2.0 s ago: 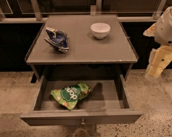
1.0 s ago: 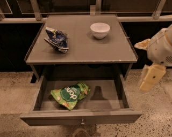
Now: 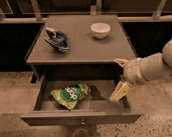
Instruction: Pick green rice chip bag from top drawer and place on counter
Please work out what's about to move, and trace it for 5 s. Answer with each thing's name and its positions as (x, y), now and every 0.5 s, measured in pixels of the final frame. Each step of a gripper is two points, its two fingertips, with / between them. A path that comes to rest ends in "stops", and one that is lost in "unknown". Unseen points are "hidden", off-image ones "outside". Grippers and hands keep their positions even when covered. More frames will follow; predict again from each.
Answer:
robot gripper: (112, 100)/(114, 60) (107, 104)/(111, 67) (100, 105)/(104, 72) (96, 103)/(100, 72) (97, 103)/(101, 73) (93, 100)/(97, 72) (90, 98)/(94, 73) (87, 99)/(92, 74) (83, 100)/(90, 75) (80, 101)/(89, 76) (79, 98)/(86, 78)

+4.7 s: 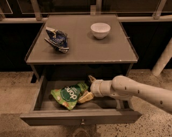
green rice chip bag: (71, 95) (69, 93) (68, 93) (68, 93) (68, 93) (72, 94) (80, 93) (87, 90) (89, 88) (92, 82) (94, 77)
robot gripper: (79, 101)/(89, 76) (79, 96)/(85, 80) (79, 93)/(83, 81) (78, 93)/(83, 82) (78, 93)/(83, 82) (83, 92)/(87, 82) (91, 90)/(94, 80) (97, 84)/(100, 75) (101, 81)/(102, 72) (103, 75)/(105, 65) (106, 69)/(108, 59)

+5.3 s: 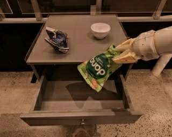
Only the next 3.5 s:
green rice chip bag: (99, 67) (100, 66) (107, 54) (113, 43) (110, 41) (106, 41) (106, 41) (110, 43)
robot gripper: (112, 59)/(114, 49) (113, 58)/(115, 48) (119, 48)/(123, 39) (126, 39)/(131, 30) (122, 37)/(128, 30) (119, 37)/(123, 31) (119, 37)/(123, 31) (118, 39)/(125, 28)

